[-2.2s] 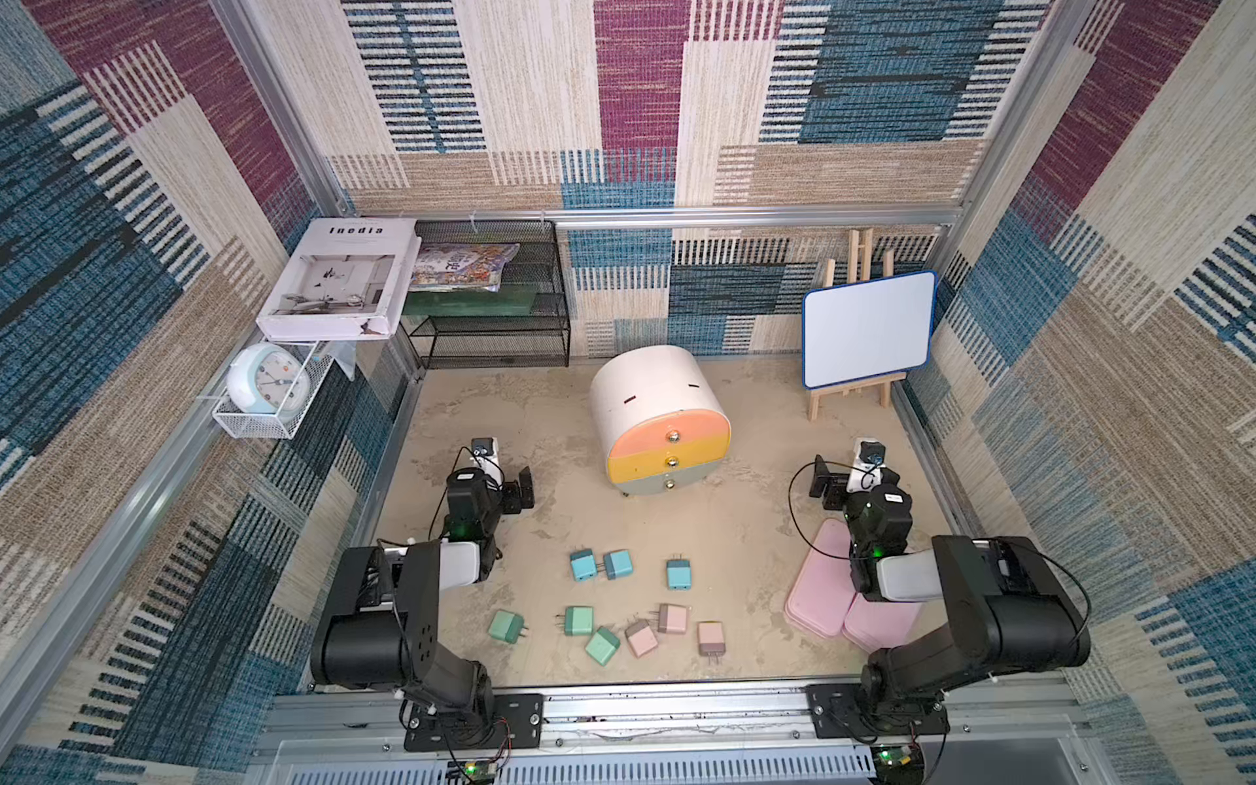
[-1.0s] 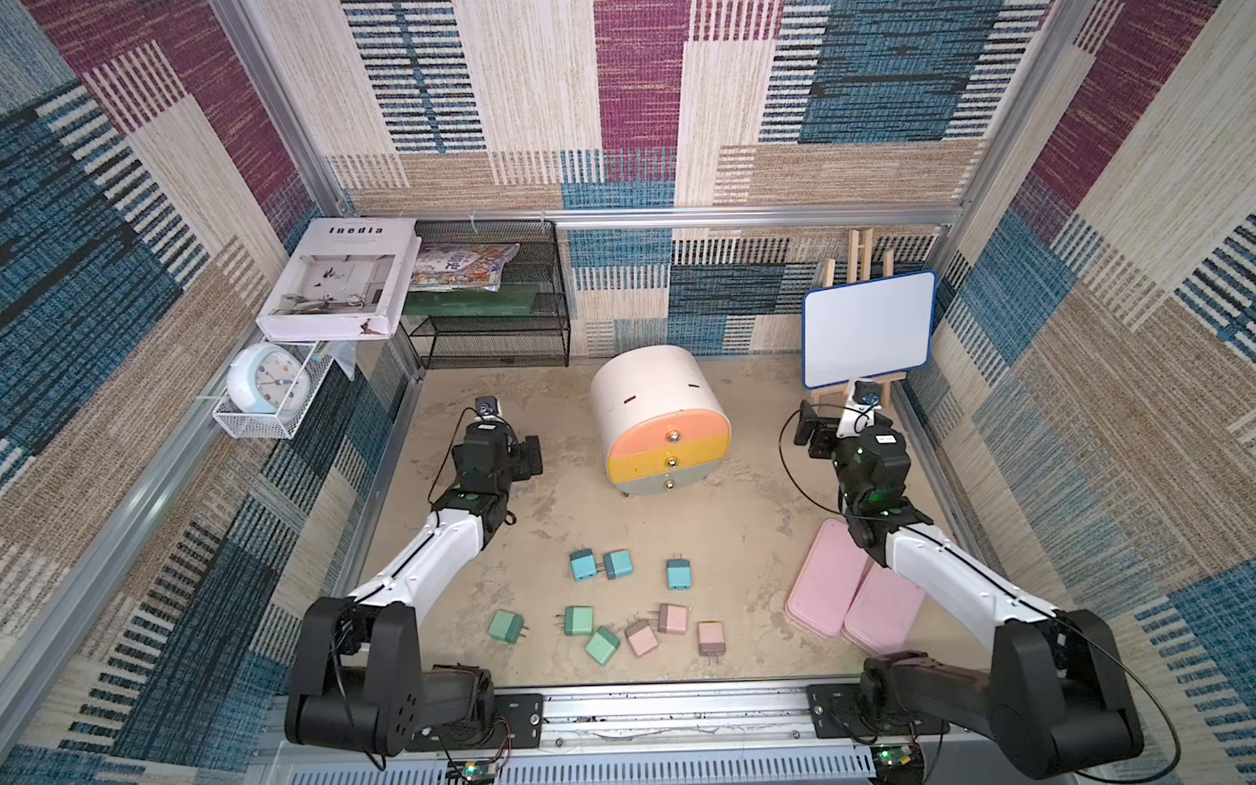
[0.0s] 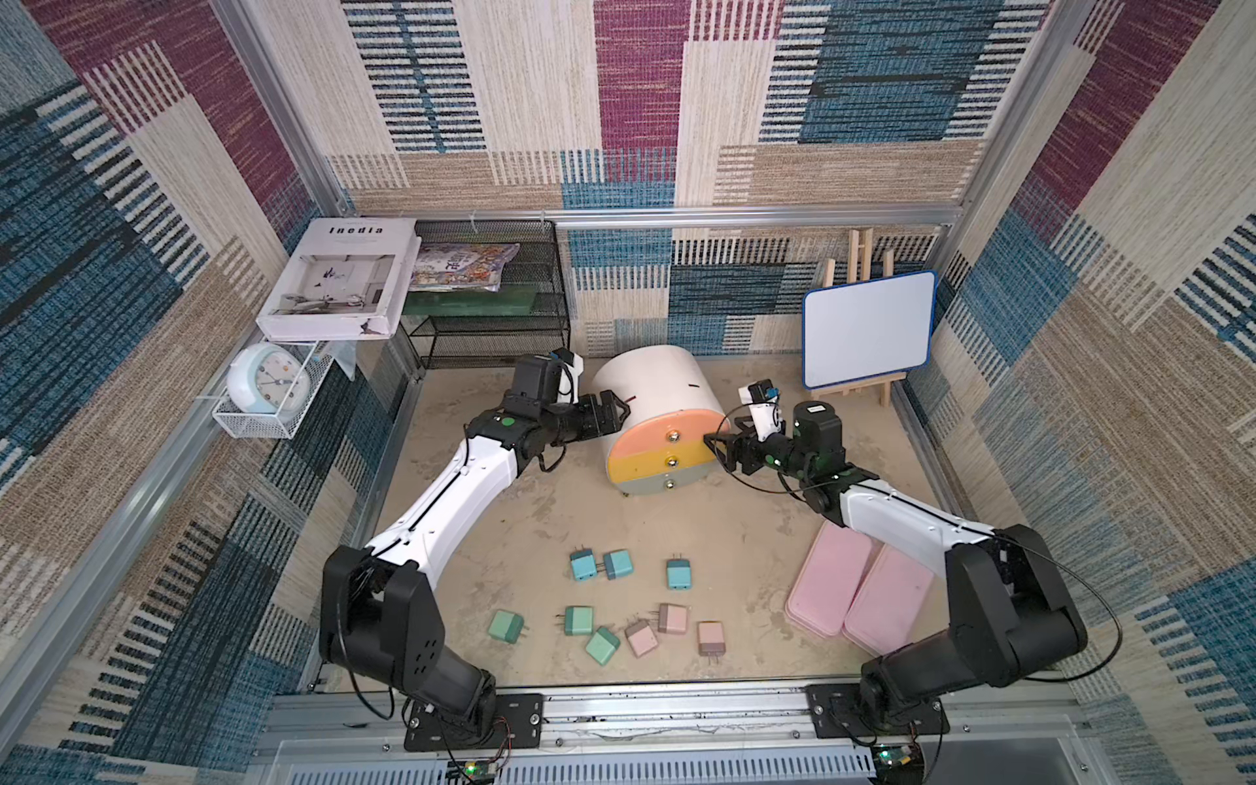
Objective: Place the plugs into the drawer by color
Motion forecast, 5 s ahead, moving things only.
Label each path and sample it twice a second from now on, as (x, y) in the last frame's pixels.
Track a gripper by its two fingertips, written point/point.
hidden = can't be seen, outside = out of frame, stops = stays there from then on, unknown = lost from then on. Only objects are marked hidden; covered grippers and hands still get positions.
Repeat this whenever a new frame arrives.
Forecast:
round white drawer cabinet: (659, 418) (650, 394) stops
orange drawer: (663, 416) (653, 389) (652, 383) (652, 383) (652, 383) (652, 383) (654, 385) (663, 394) (671, 405) stops
robot's left gripper: (588, 421)/(627, 410) (591, 395)/(628, 382) (565, 384)/(606, 370) (572, 398)/(608, 384) (576, 400)/(610, 387) (577, 403)/(611, 389) (578, 402)/(611, 388) (577, 400)/(610, 386) (577, 400)/(610, 385) (570, 391)/(605, 375) (577, 419)/(612, 409)
robot's right gripper: (705, 437)/(735, 421) (689, 406)/(715, 391) (702, 416)/(731, 399) (672, 402)/(693, 390) (664, 396)/(679, 387) (662, 395)/(675, 388) (663, 395)/(672, 390) (676, 408)/(685, 403) (687, 432)/(696, 427) (685, 422)/(709, 409) (706, 371)/(735, 363)

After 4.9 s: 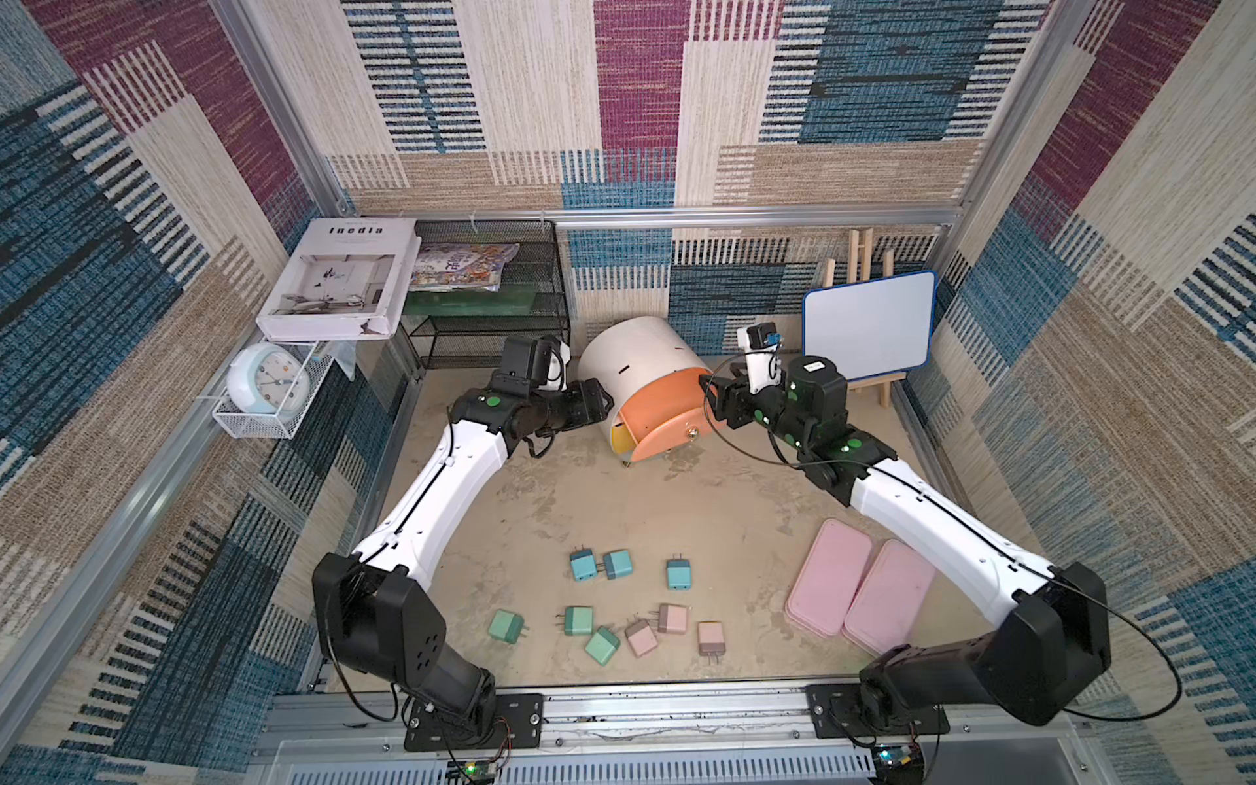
robot's left gripper: (576, 413)/(611, 402) (591, 421)/(623, 412) (604, 405)/(628, 398) (586, 405)/(614, 398) (568, 450)/(599, 444) (561, 454)/(598, 448) (557, 452)/(599, 446) (558, 433)/(600, 426) (578, 406)/(615, 397) (580, 390)/(616, 382) (575, 406)/(612, 398)
robot's right gripper: (700, 378)/(730, 367) (707, 369)/(733, 364) (705, 369)/(729, 364) (703, 389)/(730, 382) (670, 535)/(697, 527) (665, 573)/(695, 566) (666, 573)/(690, 567) (685, 552)/(707, 547) (750, 446)/(774, 445) (709, 357)/(730, 353) (693, 376)/(712, 372)

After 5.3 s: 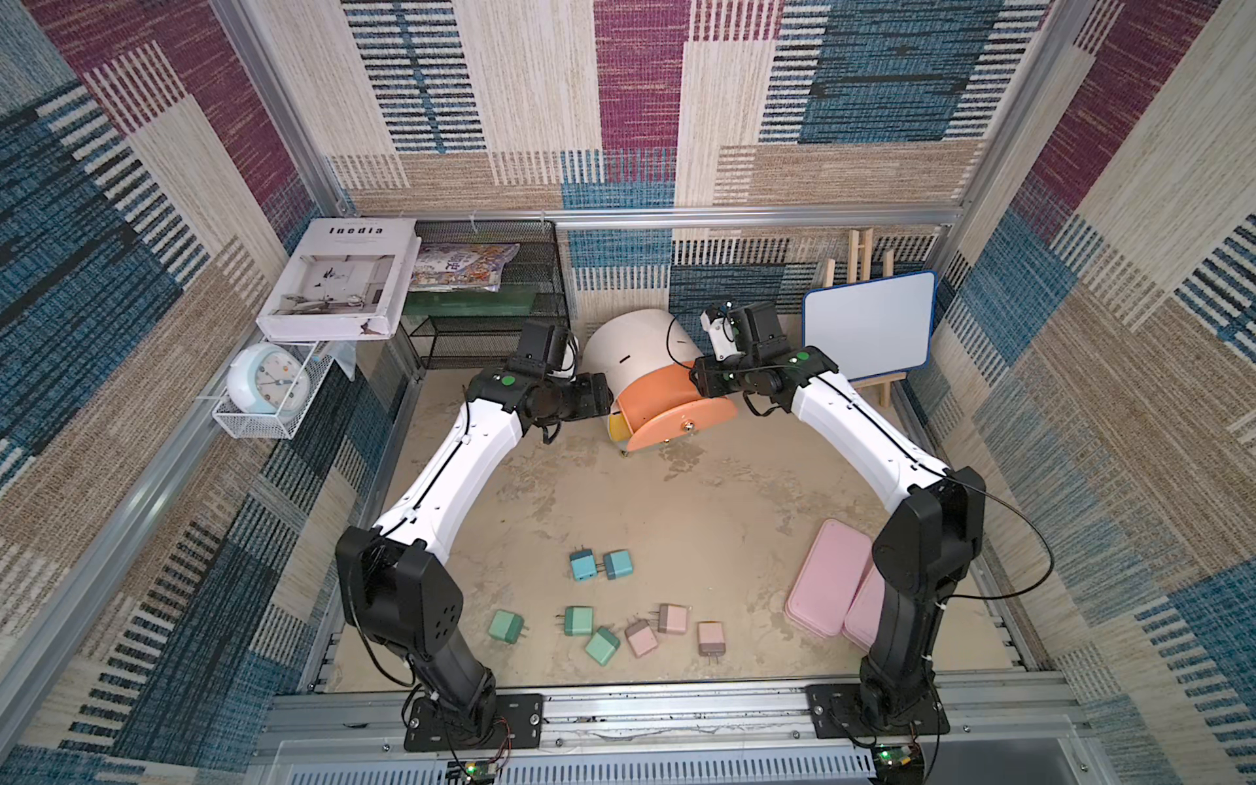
blue plug: (618, 563) (618, 563) (618, 563) (618, 563) hidden (615, 563) (587, 538) (540, 500) stops
blue plug: (583, 563) (583, 563) (583, 563) (583, 563) (583, 563) (583, 563) (571, 566) (553, 569) stops
robot's left gripper: (574, 405)/(611, 398) (571, 393)/(609, 385) (556, 408)/(595, 399) (541, 429)/(580, 418) (542, 430)/(580, 419) (546, 429)/(583, 417) (547, 428)/(584, 416) (547, 431)/(583, 418) (517, 459)/(556, 450) (520, 478)/(559, 473) (522, 496)/(561, 491)
robot's right gripper: (690, 376)/(710, 371) (687, 367)/(715, 360) (622, 465)/(650, 442) (608, 562)/(626, 532) (607, 577)/(623, 543) (608, 580)/(622, 546) (612, 572)/(623, 550) (613, 567)/(625, 553) (597, 550)/(610, 534) (628, 559)/(641, 542) (645, 552)/(659, 535)

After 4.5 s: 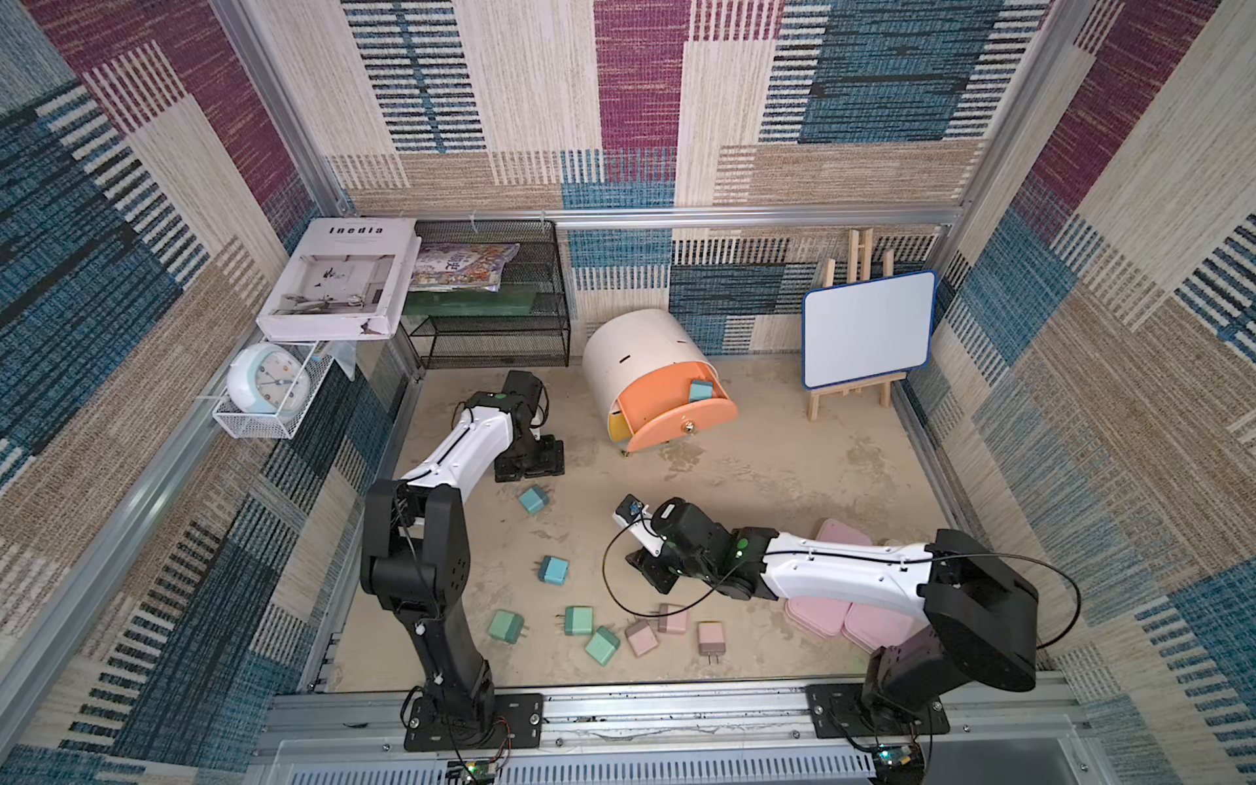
blue plug: (532, 498) (533, 500) (537, 502) (538, 502) (546, 501) (547, 500) hidden hidden hidden hidden (663, 394)
robot's left gripper: (520, 478)/(559, 473) (522, 496)/(561, 491) (533, 509)/(569, 506) (523, 503)/(560, 497) (537, 506)/(571, 502) (513, 470)/(543, 463) (483, 466)/(516, 454) (482, 464)/(516, 451) (482, 459)/(515, 446) (470, 444)/(507, 429) (533, 429)/(566, 416)
robot's right gripper: (628, 559)/(641, 542) (645, 552)/(659, 535) (647, 549)/(660, 532) (646, 552)/(659, 535) (643, 552)/(657, 535) (585, 529)/(599, 515) (541, 509)/(561, 493) (536, 502)/(557, 486) (539, 497)/(555, 485) (562, 427)/(582, 415) (656, 388)/(677, 380)

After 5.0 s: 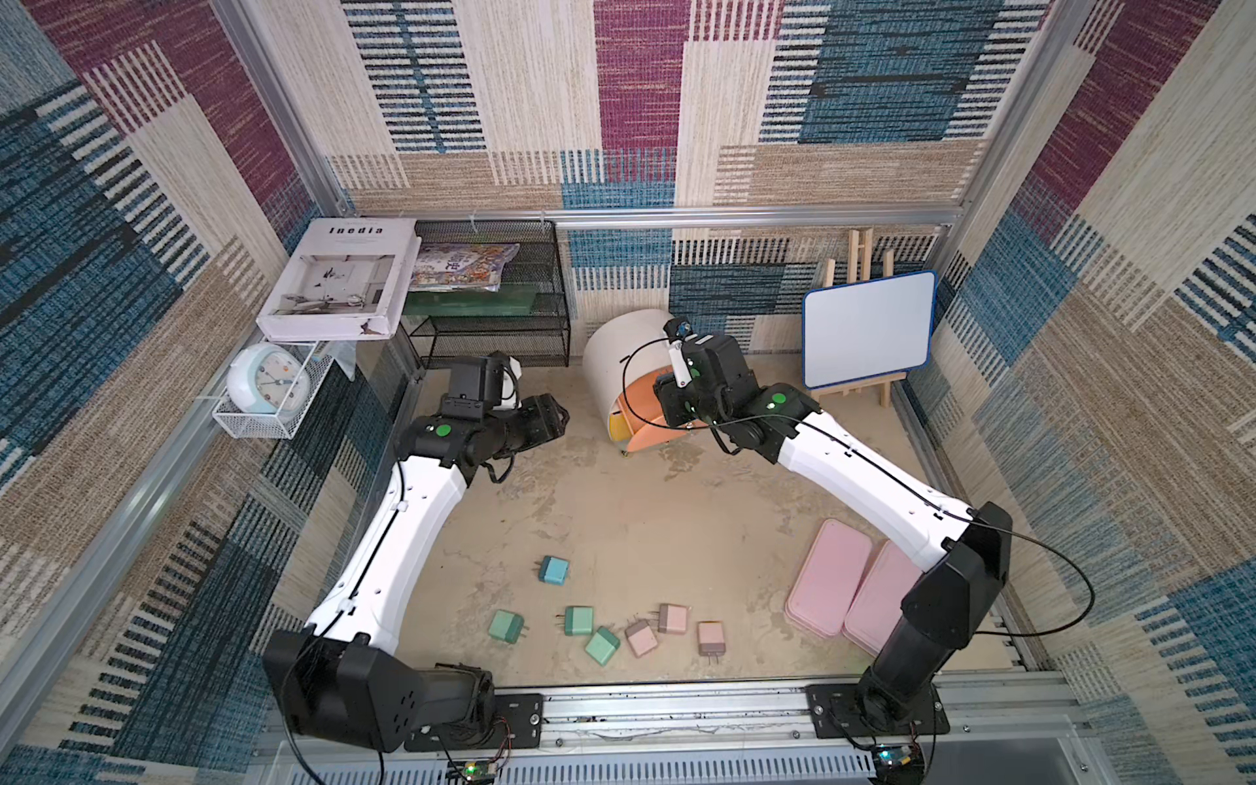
blue plug: (553, 569) (553, 569) (553, 569) (553, 569) (553, 569) (553, 569) (552, 568) (552, 553) (602, 453) hidden hidden
robot's left gripper: (533, 429)/(566, 416) (544, 438)/(577, 426) (539, 441)/(573, 429) (525, 437)/(560, 424) (505, 430)/(540, 415) (500, 431)/(534, 414) (500, 436)/(534, 419) (498, 435)/(532, 418) (496, 423)/(531, 407) (524, 428)/(555, 411) (524, 434)/(556, 418)
robot's right gripper: (656, 388)/(677, 380) (671, 384)/(692, 376) (669, 383)/(689, 375) (669, 374)/(698, 362) (592, 506)/(610, 476) (552, 576)/(565, 543) (547, 586)/(559, 554) (547, 573)/(555, 553) (591, 460)/(608, 444) (640, 386)/(660, 376) (634, 389)/(654, 380)

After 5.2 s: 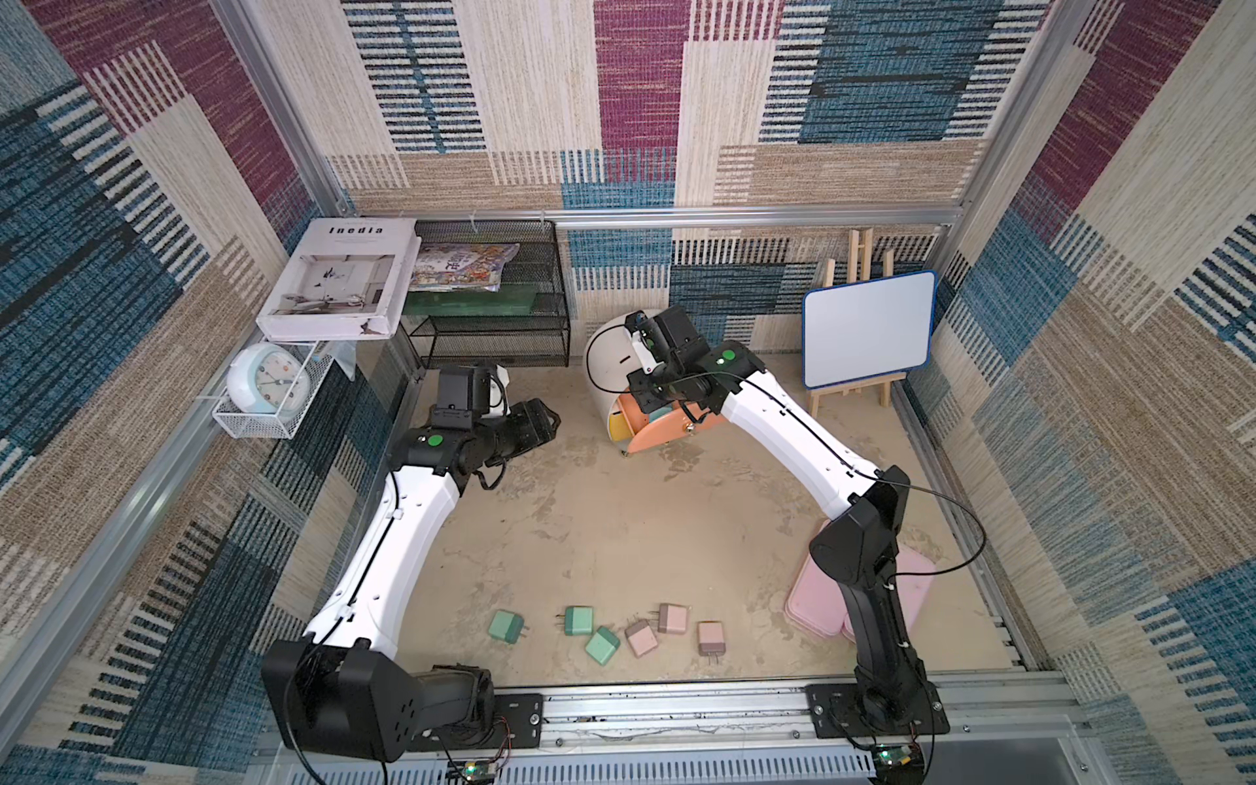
orange drawer: (673, 404) (673, 404) (673, 404) (673, 404) (673, 404) (673, 404) (673, 404) (669, 396) (662, 383) stops
robot's left gripper: (525, 436)/(557, 419) (524, 435)/(557, 419) (523, 433)/(557, 418) (582, 362)/(617, 352) (599, 311)/(640, 316) (596, 309)/(638, 317) (600, 317)/(639, 320) (604, 323)/(640, 325) (606, 323)/(641, 324) (608, 328)/(641, 329) (599, 324)/(634, 323)
robot's right gripper: (633, 391)/(653, 381) (634, 405)/(655, 394) (632, 387)/(661, 373) (677, 420)/(708, 401) (688, 454)/(717, 434) (681, 460)/(709, 441) (668, 447)/(696, 429) (661, 420)/(691, 404) (653, 392)/(683, 378) (658, 384)/(687, 371) (686, 418)/(709, 414)

